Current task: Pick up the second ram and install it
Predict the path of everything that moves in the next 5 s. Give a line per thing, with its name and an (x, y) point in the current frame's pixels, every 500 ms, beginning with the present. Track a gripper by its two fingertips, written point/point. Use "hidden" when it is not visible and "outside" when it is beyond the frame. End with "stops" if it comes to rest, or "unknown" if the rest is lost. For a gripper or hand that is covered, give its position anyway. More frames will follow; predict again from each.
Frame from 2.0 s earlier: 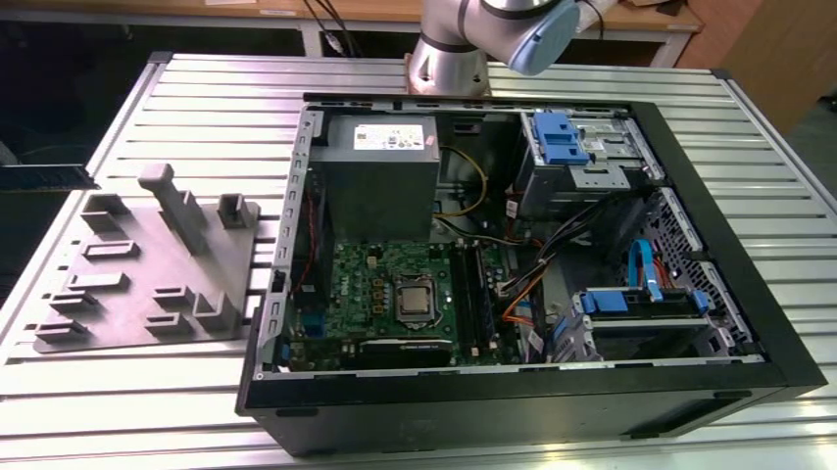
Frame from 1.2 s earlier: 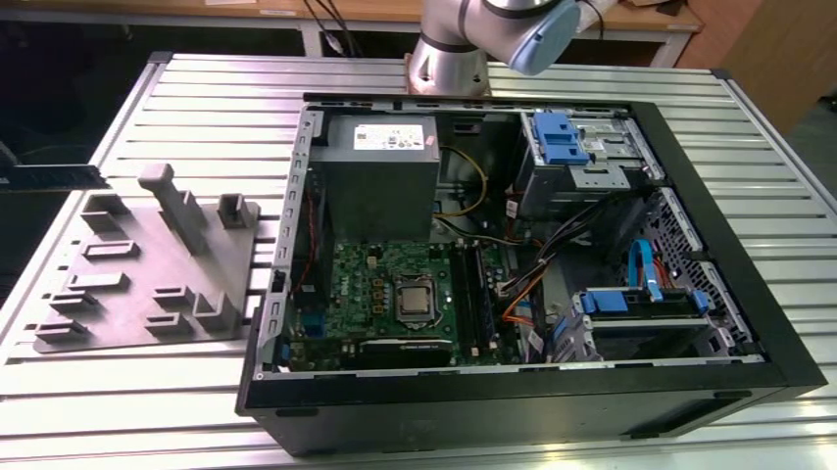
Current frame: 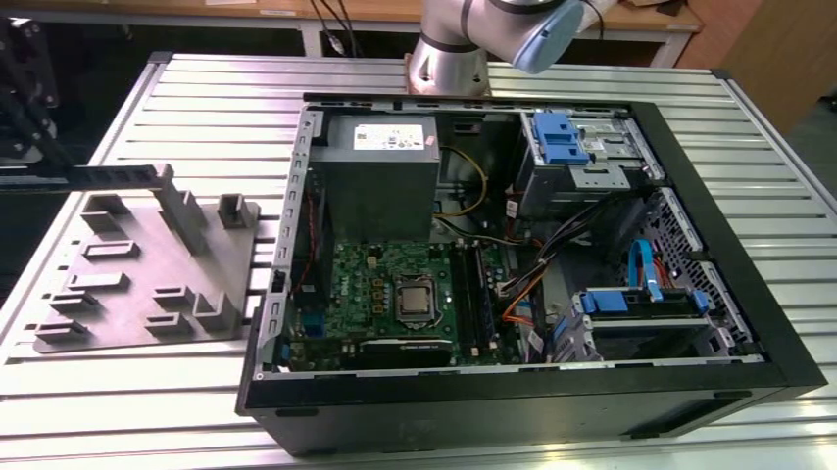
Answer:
RAM stick: (69, 179) (93, 179) (115, 179) (135, 179) (157, 179) (179, 179) (199, 179) (218, 179) (239, 179) (265, 178) (288, 178)
gripper: (56, 173)/(56, 173) (80, 173)/(80, 173) (104, 173)/(104, 173) (128, 173)/(128, 173) (149, 173)/(149, 173) (170, 173)/(170, 173) (192, 173)/(192, 173) (213, 173)/(213, 173) (235, 173)/(235, 173) (256, 173)/(256, 173) (278, 173)/(278, 173)

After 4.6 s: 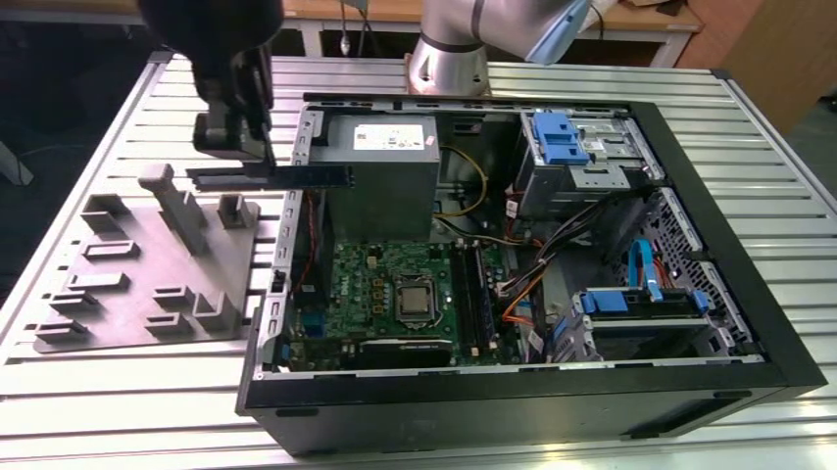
RAM stick: (271, 178) (292, 178) (314, 178) (335, 178) (356, 178) (376, 179) (396, 179) (417, 180) (434, 181) (441, 183) (441, 184)
gripper: (260, 173)/(260, 173) (283, 173)/(283, 173) (307, 173)/(307, 173) (329, 173)/(329, 173) (352, 173)/(352, 173) (374, 174)/(374, 174) (396, 174)/(396, 174) (416, 174)/(416, 174) (430, 177)/(430, 177) stops

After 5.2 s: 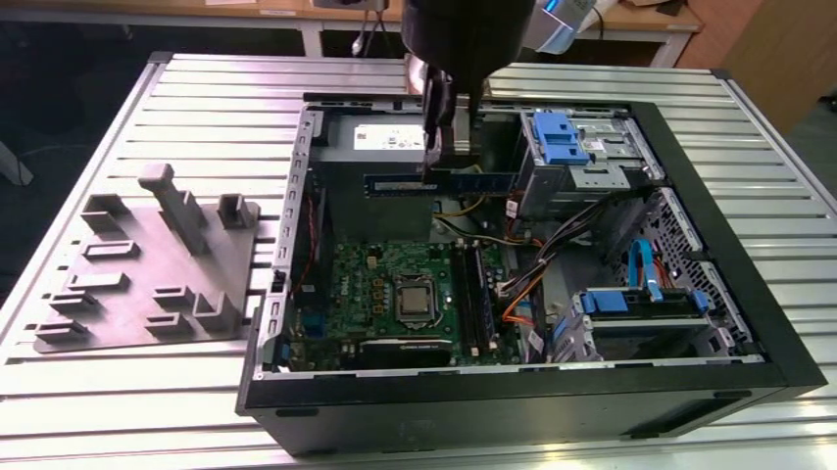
RAM stick: (441, 185) (440, 192) (440, 197) (441, 202) (441, 206) (441, 210) (442, 214) (442, 218) (441, 223) (441, 227) (439, 231)
gripper: (434, 180)/(434, 180) (433, 187)/(433, 187) (433, 194)/(433, 194) (435, 197)/(435, 197) (439, 201)/(439, 201) (438, 207)/(438, 207) (438, 210)/(438, 210) (437, 215)/(437, 215) (436, 220)/(436, 220) (436, 222)/(436, 222) (435, 227)/(435, 227)

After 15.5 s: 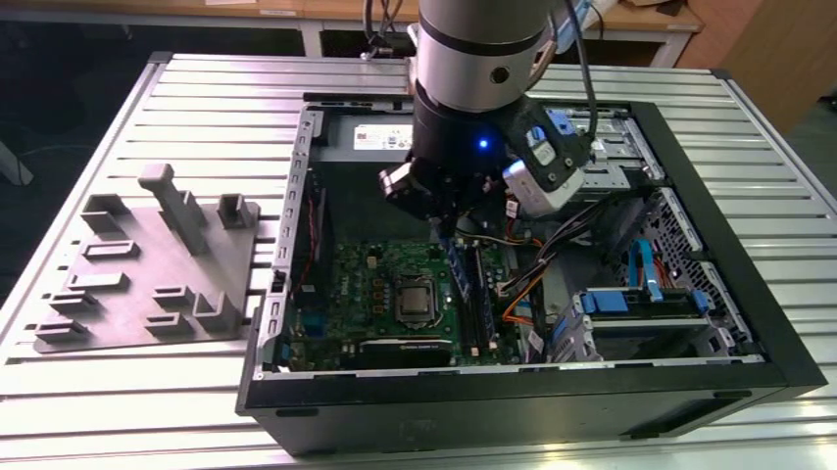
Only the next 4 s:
RAM stick: (449, 243) (449, 244) (449, 244) (450, 244) (451, 244) (455, 248) (459, 252) (463, 255) (466, 258)
gripper: (445, 231)/(445, 231) (446, 232)/(446, 232) (446, 232)/(446, 232) (447, 233)/(447, 233) (450, 233)/(450, 233) (457, 233)/(457, 233) (464, 234)/(464, 234) (464, 239)/(464, 239) (463, 245)/(463, 245)

